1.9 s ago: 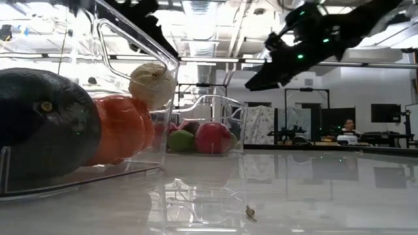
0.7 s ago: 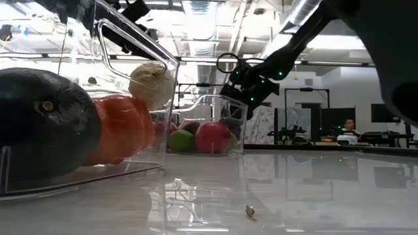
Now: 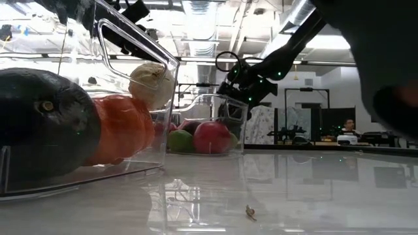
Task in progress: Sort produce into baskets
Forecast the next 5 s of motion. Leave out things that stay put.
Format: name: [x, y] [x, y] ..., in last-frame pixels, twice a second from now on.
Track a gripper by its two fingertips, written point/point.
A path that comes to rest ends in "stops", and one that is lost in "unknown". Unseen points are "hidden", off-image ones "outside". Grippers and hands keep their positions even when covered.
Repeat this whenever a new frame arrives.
yellow lemon: hidden hidden hidden hidden hidden hidden [229, 121] [216, 96] [218, 100] [228, 119] [228, 119]
robot's left gripper: [161, 60]/[166, 61] [161, 61]/[166, 62] [161, 61]/[166, 63] [161, 61]/[166, 62] [162, 61]/[166, 62] [160, 65]/[163, 66] [159, 66]/[163, 67] [160, 62]/[165, 62] [164, 67]/[171, 65] [175, 89]/[184, 89] [166, 118]/[176, 117]
robot's right gripper: [212, 133]/[209, 132] [212, 135]/[208, 134] [215, 141]/[213, 139] [222, 117]/[220, 115] [223, 124]/[223, 124] [221, 147]/[223, 145] [224, 138]/[224, 137] [208, 80]/[205, 83] [201, 80]/[196, 86] [218, 93]/[217, 98] [219, 91]/[217, 97]

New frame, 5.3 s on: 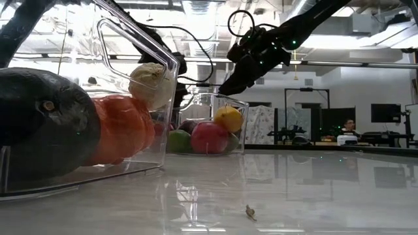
robot's left gripper: [165, 123]/[176, 122] [193, 122]/[200, 116] [199, 84]/[203, 77] [176, 70]/[182, 65] [164, 58]/[171, 53] [161, 62]/[169, 57] [160, 63]/[167, 59] [160, 63]/[167, 59] [160, 63]/[168, 58] [160, 63]/[168, 58] [158, 66]/[165, 62]
robot's right gripper: [218, 90]/[216, 96] [232, 75]/[229, 83] [227, 100]/[225, 107] [221, 127]/[218, 131] [216, 133]/[216, 134] [213, 134]/[214, 134] [216, 134]/[216, 134] [220, 133]/[220, 133] [223, 120]/[223, 120] [223, 124]/[223, 123] [216, 136]/[217, 135]

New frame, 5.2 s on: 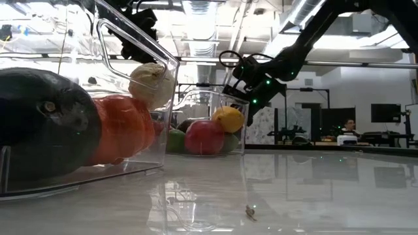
red bell pepper: hidden hidden [212, 121] [200, 109] [188, 108] [179, 114] [179, 115] [178, 115] [176, 127] [177, 97] [119, 57]
robot's left gripper: [158, 66]/[165, 62] [158, 66]/[165, 62] [158, 66]/[165, 62] [160, 60]/[168, 55] [165, 48]/[171, 42] [174, 78]/[182, 69] [177, 97]/[182, 88] [173, 106]/[186, 96] [172, 120]/[183, 117] [176, 103]/[183, 100] [151, 33]/[129, 4]
robot's right gripper: [216, 136]/[216, 135] [217, 136]/[217, 136] [221, 126]/[221, 125] [220, 91]/[220, 91] [219, 84]/[218, 85] [222, 79]/[221, 81] [226, 81]/[223, 83] [228, 87]/[226, 87] [228, 86]/[226, 86] [237, 74]/[235, 75] [246, 61]/[246, 65]

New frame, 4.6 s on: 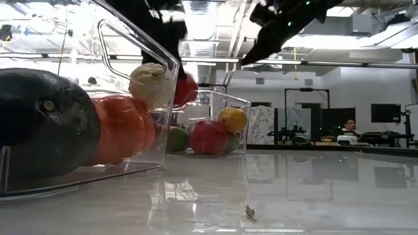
red bell pepper: [177, 89] [105, 50] [78, 70] [65, 83] [62, 90] [60, 93] stops
robot's left gripper: [177, 90]/[184, 84] [127, 32]/outside [112, 53]/[70, 13] [105, 44]/[73, 16] [96, 51]/[67, 25] [79, 35]/[34, 2] [82, 38]/[43, 9] [83, 41]/[45, 13] stops
robot's right gripper: [239, 65]/[238, 67] [245, 61]/[246, 64] [248, 60]/[248, 65] [275, 51]/[274, 58] [310, 54]/[306, 63] [326, 41]/[319, 52] [327, 57]/[320, 68] [328, 66]/[321, 76] stops

